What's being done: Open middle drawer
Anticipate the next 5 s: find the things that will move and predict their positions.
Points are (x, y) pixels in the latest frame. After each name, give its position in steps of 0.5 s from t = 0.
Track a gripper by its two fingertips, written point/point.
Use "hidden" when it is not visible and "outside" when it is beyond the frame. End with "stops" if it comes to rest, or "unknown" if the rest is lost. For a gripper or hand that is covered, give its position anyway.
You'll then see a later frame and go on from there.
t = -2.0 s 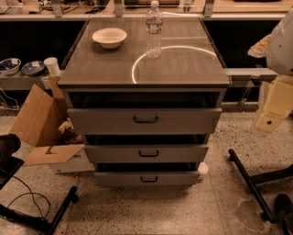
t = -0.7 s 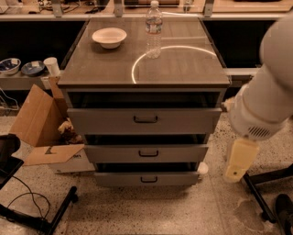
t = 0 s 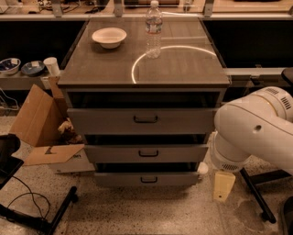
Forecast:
grey drawer with black handle: (146, 148) (146, 148) (146, 148) (146, 148) (146, 148) (146, 148) (146, 148) (146, 148) (146, 148) (146, 151) (146, 155)
robot gripper with yellow fingers: (219, 200)/(213, 137) (209, 201)/(206, 143) (200, 203)/(198, 150) (189, 200)/(188, 152) (185, 194)/(186, 151) (183, 189)/(184, 148) (180, 184)/(182, 145) (178, 181)/(180, 146) (178, 177)/(179, 151) (179, 170)/(180, 159) (181, 166)/(181, 162)

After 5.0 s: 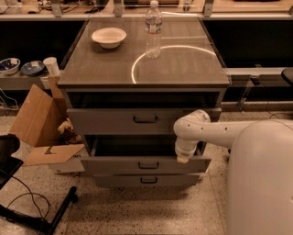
grey drawer with black handle: (146, 155) (146, 156) (146, 158) (146, 158) (146, 158) (146, 158) (146, 158) (147, 161) (147, 171) (147, 173) (147, 174)
robot gripper with yellow fingers: (181, 166)/(181, 162) (187, 173)/(187, 168) (192, 179)/(192, 174) (190, 181)/(190, 173) (185, 185)/(186, 168) (178, 190)/(180, 154) (177, 191)/(179, 151) (177, 197)/(179, 167) (182, 199)/(182, 192) (190, 209)/(190, 202) (192, 215)/(191, 204)

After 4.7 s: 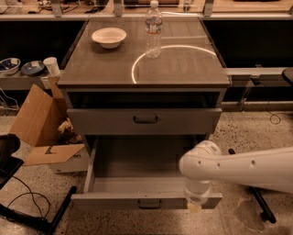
grey drawer with black handle: (147, 174) (147, 174) (147, 174) (146, 169) (146, 166) (146, 166) (146, 166) (146, 167) (146, 173) (147, 178) (147, 179)
robot gripper with yellow fingers: (193, 213)/(192, 206) (191, 216)/(190, 203) (189, 219)/(188, 201) (185, 226)/(184, 186) (185, 224)/(185, 181) (186, 218)/(185, 176) (185, 215)/(185, 177) (185, 213)/(185, 184) (187, 213)/(187, 198) (189, 215)/(188, 208) (189, 215)/(189, 209)

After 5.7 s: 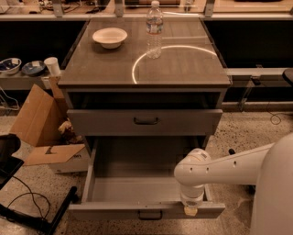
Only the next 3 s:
grey drawer with black handle: (147, 179) (147, 181) (147, 183) (147, 185) stops
robot gripper with yellow fingers: (190, 216)/(189, 210) (190, 220)/(190, 213) (192, 223)/(191, 217) (194, 227)/(193, 220) (195, 229)/(194, 222) stops

